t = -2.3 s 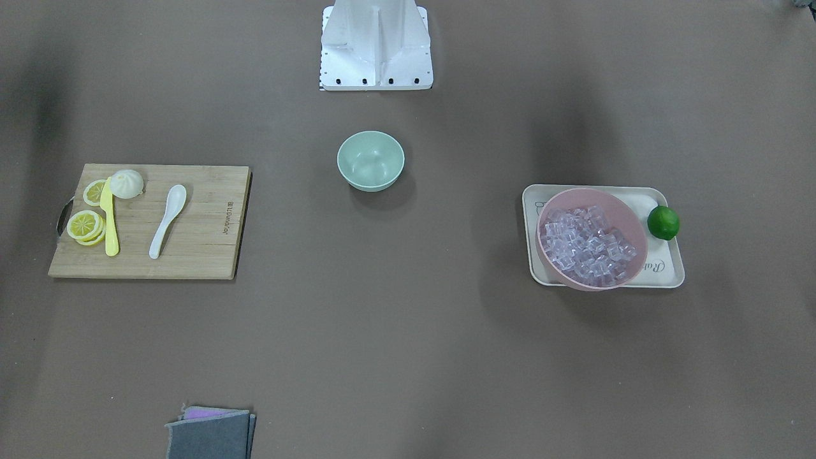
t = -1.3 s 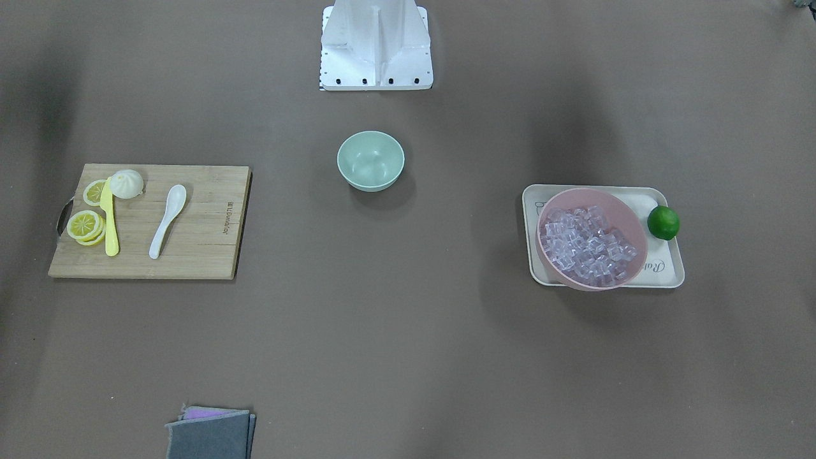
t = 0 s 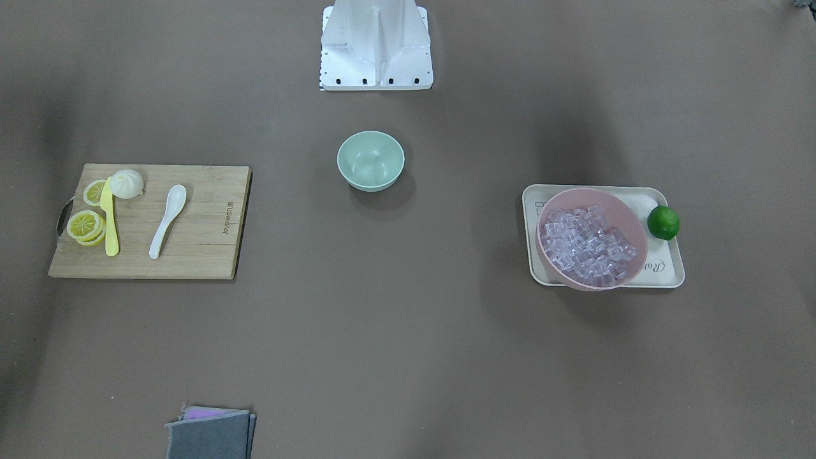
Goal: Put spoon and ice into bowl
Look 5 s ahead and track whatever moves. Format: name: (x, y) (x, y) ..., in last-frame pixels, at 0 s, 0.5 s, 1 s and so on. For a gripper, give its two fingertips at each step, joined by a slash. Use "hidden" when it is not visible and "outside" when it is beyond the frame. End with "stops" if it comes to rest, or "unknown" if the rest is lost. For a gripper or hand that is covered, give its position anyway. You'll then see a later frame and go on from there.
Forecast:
robot's left gripper: outside outside/(790, 195) (727, 229)/(674, 209) (627, 240)/(578, 223) (598, 246)/(555, 233) (590, 250)/(555, 239) (580, 253)/(546, 242) (574, 254)/(543, 244) (567, 253)/(548, 247) (563, 251)/(548, 246) (558, 242)/(543, 236)
robot's right gripper: outside outside (54, 186)/outside (96, 191)/(35, 193) (100, 191)/(40, 193) stops

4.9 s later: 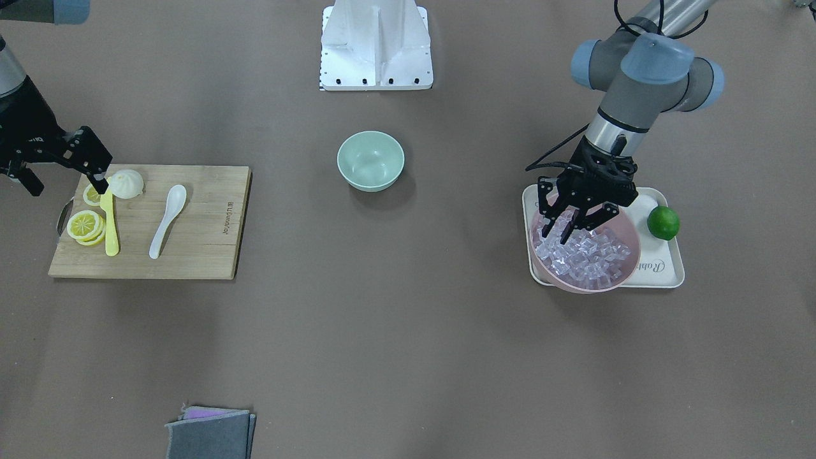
clear ice cube: (553, 241) (525, 228) (487, 209) (423, 175) (379, 156) (374, 167) (369, 176) stops
robot's left gripper: (558, 243)/(543, 238) (555, 234)/(540, 228) (492, 214)/(477, 208) (405, 169)/(392, 163) (384, 157)/(371, 151) (387, 158)/(365, 149) (403, 149)/(360, 130) (487, 177)/(437, 163) (699, 205)/(637, 188) outside outside
robot's right gripper: (103, 191)/(43, 192) (103, 191)/(43, 192) (102, 190)/(42, 192) (105, 195)/(46, 196) (114, 200)/(54, 200) (116, 200)/(57, 201) (119, 201)/(60, 202) (134, 205)/(77, 204) (161, 227)/(110, 226) (168, 236)/(127, 230) (170, 229)/(135, 223)

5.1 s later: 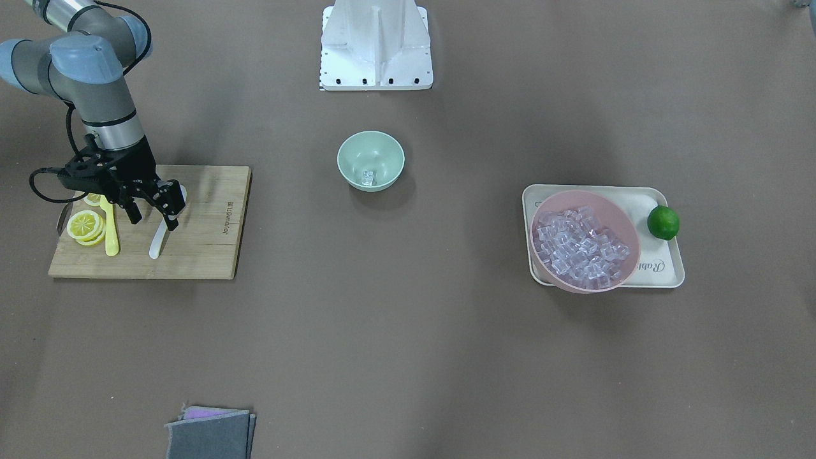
white spoon: (168, 218) (169, 218) (169, 218) (184, 211) (214, 196) (261, 184) (308, 173) (355, 161) (359, 167) stops
robot's right gripper: (173, 229)/(138, 223) (178, 231)/(148, 225) (174, 232)/(159, 229) (184, 228)/(176, 226) (219, 206)/(211, 203) (300, 168)/(293, 164) (349, 166)/(343, 162) (357, 171)/(349, 167) (370, 172)/(338, 156) (343, 190)/(297, 172) (244, 204)/(186, 192)

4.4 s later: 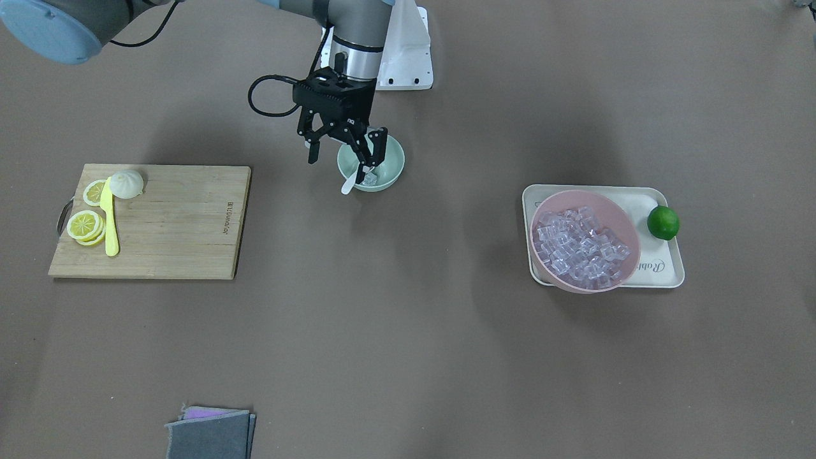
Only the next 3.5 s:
robot's right gripper: (359, 182)/(316, 164) (277, 202)/(222, 187) (126, 209)/(56, 210) outside outside outside outside outside

